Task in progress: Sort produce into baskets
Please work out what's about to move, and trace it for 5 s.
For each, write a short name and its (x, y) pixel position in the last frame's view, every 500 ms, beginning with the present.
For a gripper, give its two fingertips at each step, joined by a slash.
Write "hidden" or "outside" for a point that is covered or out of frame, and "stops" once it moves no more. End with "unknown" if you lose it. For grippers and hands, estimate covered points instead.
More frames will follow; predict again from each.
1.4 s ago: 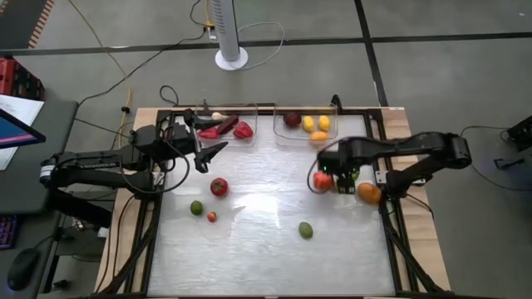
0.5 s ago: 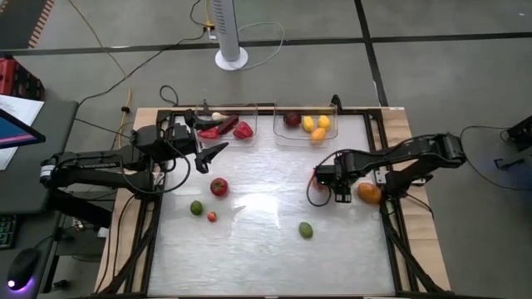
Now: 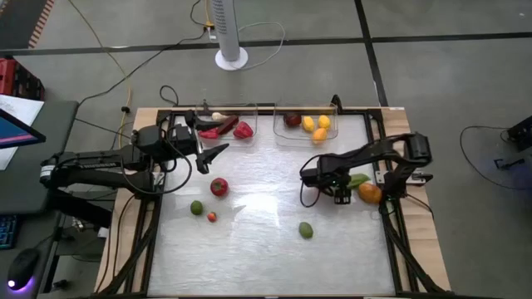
long green gourd: (356, 180) hidden hidden hidden (240, 130) (234, 133) stops
robot's left gripper: (224, 124)/(229, 143) (223, 123)/(229, 142) (223, 123)/(229, 142) (206, 128)/(208, 149) (200, 125)/(205, 145) stops
robot's right gripper: (348, 190)/(348, 174) (344, 189)/(344, 176) (333, 166)/(334, 155) (264, 150)/(267, 137) (232, 129)/(236, 116) (249, 138)/(254, 119) (293, 187)/(298, 169) (297, 243)/(302, 224) (306, 238)/(311, 219) (311, 236)/(314, 221) (304, 213)/(306, 202)

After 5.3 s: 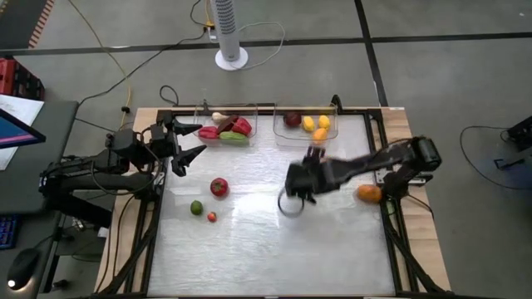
orange-brown potato: (370, 194) (370, 194) (370, 194) (371, 195) (372, 196) (372, 198) (370, 197) hidden (263, 145) (248, 132) (240, 125)
robot's right gripper: (300, 171)/(304, 161) (314, 130)/(321, 119) (329, 151)/(335, 137) (352, 185)/(358, 169) (364, 201)/(370, 186) (368, 201)/(374, 186) (366, 201)/(369, 188) (348, 191)/(351, 179) (297, 162)/(302, 150) (243, 131)/(248, 118) (241, 126)/(249, 106)

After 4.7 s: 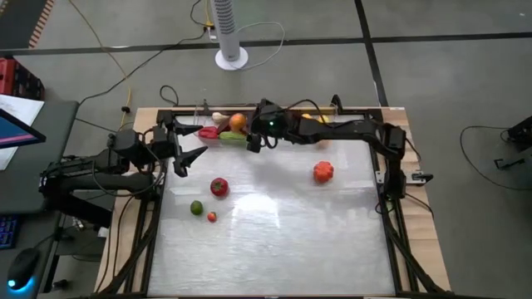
red tomato: (219, 187) (219, 187) (219, 187) (219, 187) hidden hidden (273, 135) (289, 120) (291, 123) (288, 126) (285, 130)
robot's left gripper: (203, 127)/(207, 146) (219, 139)/(224, 157) (223, 173)/(227, 189) (219, 177)/(225, 192) (218, 179)/(223, 193) (236, 168)/(240, 182) (268, 125)/(275, 137) (285, 114)/(293, 126) (294, 113)/(300, 133) (284, 131)/(288, 151) (255, 137)/(259, 158)
robot's right gripper: (240, 129)/(246, 114) (251, 130)/(258, 110) (278, 157)/(285, 137) (286, 171)/(294, 152) (287, 171)/(294, 152) (303, 164)/(313, 144) (313, 156)/(324, 139) (313, 161)/(323, 144) (317, 166)/(327, 150) (313, 169)/(326, 154) (313, 172)/(326, 157)

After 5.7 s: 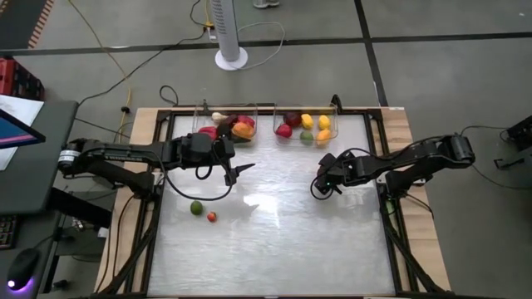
small orange pumpkin: (325, 172) (324, 171) (293, 160) (260, 135) (236, 117) (215, 117) (209, 118) stops
robot's left gripper: (251, 141)/(255, 163) (250, 137)/(256, 158) (249, 133)/(256, 154) (234, 133)/(239, 154) (230, 146)/(234, 168) (218, 167)/(221, 187) (196, 192)/(202, 210) (193, 195)/(197, 214) (192, 200)/(195, 215) (204, 193)/(206, 205) (253, 158)/(256, 169)
robot's right gripper: (320, 177)/(333, 164) (317, 175)/(329, 163) (286, 165)/(294, 149) (252, 141)/(259, 126) (231, 121)/(239, 105) (239, 127)/(245, 108) (256, 154)/(262, 133) (267, 174)/(273, 152) (268, 173)/(274, 152) (277, 167)/(284, 145) (295, 153)/(305, 134)

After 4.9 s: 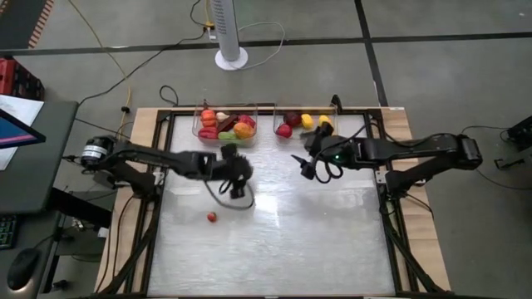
green lime: hidden (278, 132) (287, 131) (296, 129) (303, 128) stops
small red strawberry: (212, 217) (212, 217) (212, 217) (212, 217) (212, 217) hidden hidden hidden hidden hidden (277, 121)
robot's left gripper: (246, 167)/(248, 178) (276, 127)/(282, 137) (291, 107)/(299, 119) (277, 138)/(280, 157) (225, 209)/(223, 228) (213, 210)/(212, 227) (213, 211)/(213, 221) (213, 213)/(213, 219) (215, 210)/(215, 214) (248, 188)/(248, 192) (275, 121)/(277, 124)
robot's right gripper: (291, 156)/(301, 135) (310, 135)/(323, 117) (323, 140)/(335, 123) (326, 145)/(337, 127) (322, 144)/(333, 126) (319, 143)/(330, 125) stops

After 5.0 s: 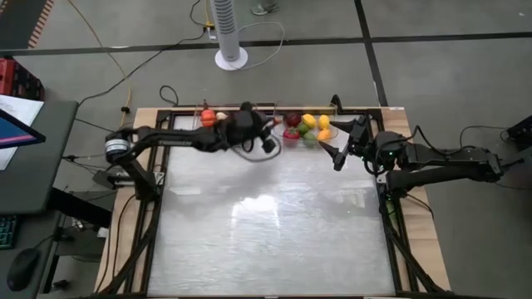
small red strawberry: (277, 121) (293, 121) (283, 130) stops
robot's left gripper: (275, 121)/(277, 124) (289, 114)/(293, 120) (277, 123)/(281, 134) (244, 148)/(247, 159) (218, 162)/(219, 171) (213, 168)/(213, 174) (213, 177)/(213, 182) (208, 180)/(208, 185) (208, 184)/(207, 189) (207, 177)/(208, 181) (204, 168)/(205, 173)
robot's right gripper: (319, 141)/(330, 123) (319, 141)/(331, 121) (322, 147)/(332, 127) (334, 143)/(342, 126) (341, 153)/(345, 136) (337, 156)/(341, 141) (334, 158)/(339, 143) (330, 165)/(336, 149) stops

